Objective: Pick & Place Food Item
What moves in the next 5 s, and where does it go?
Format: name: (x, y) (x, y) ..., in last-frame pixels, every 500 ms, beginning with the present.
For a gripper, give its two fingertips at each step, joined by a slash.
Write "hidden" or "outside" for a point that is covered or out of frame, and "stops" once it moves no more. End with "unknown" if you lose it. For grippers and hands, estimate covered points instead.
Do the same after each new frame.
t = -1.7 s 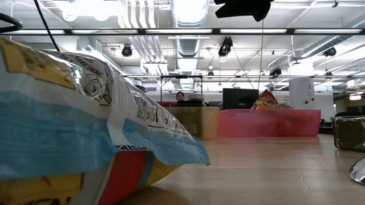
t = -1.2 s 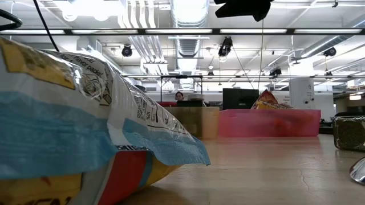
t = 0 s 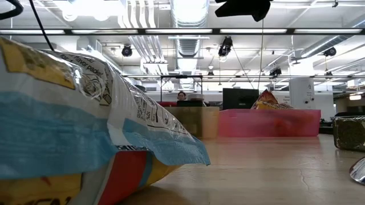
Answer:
robot's left gripper: outside outside outside outside outside outside (75, 37)/(75, 37) (99, 40)/(99, 40) (85, 93)/(82, 93) (86, 123)/(73, 127) (77, 142)/(65, 146)

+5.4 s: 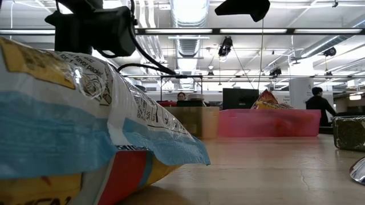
robot's left gripper: (70, 143)/(69, 143) (92, 74)/(91, 74) (100, 79)/(101, 79) (96, 111)/(96, 111) (93, 122)/(93, 122) (91, 124)/(91, 124) (89, 122)/(90, 124) (93, 75)/(96, 71) outside outside outside
robot's right gripper: outside/(215, 13) outside/(215, 13) outside/(215, 12) outside/(215, 12) outside/(215, 12) outside/(215, 11) outside/(215, 12) outside/(215, 11) outside/(214, 6) outside/(211, 1) outside

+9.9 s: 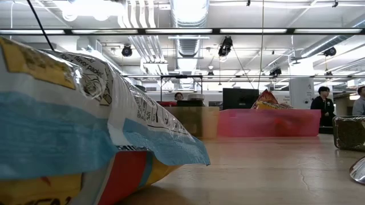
red spice jar: hidden (180, 38) (189, 67) (192, 78) (195, 90) (198, 101) stops
robot's right gripper: outside (184, 28)/(184, 28) (191, 57)/(191, 57) (201, 82)/(201, 82) (199, 92)/(199, 92) (197, 100)/(197, 100) (197, 103)/(197, 103) (199, 103)/(199, 103) (201, 102)/(201, 103) (202, 101)/(201, 102) (203, 85)/(202, 85)

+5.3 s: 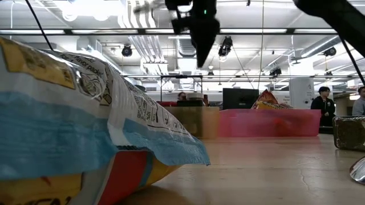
robot's right gripper: (201, 68)/(201, 68) (199, 29)/(192, 35) (251, 15)/(236, 25) (307, 53)/(288, 61) outside/(348, 102) outside/(351, 118) outside/(348, 117) outside/(360, 119) outside outside outside/(354, 134)

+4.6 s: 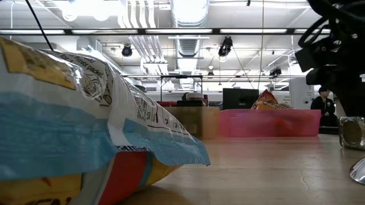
glass jar of green herbs: (361, 133) (347, 133) (277, 67) (228, 27) (209, 24) (190, 22) (176, 18) (171, 15) (169, 15) (167, 16) (165, 17)
robot's left gripper: outside outside outside outside (145, 14)/outside (146, 13)/outside (146, 15)/outside (148, 21)/outside (153, 15)/outside stops
robot's right gripper: outside outside/(346, 132) (273, 82)/(266, 78) (198, 6)/(202, 8) (170, 6)/(176, 5) (170, 13)/(176, 12) (168, 13)/(175, 11) (162, 8)/(169, 6) (157, 3)/(164, 2) outside outside

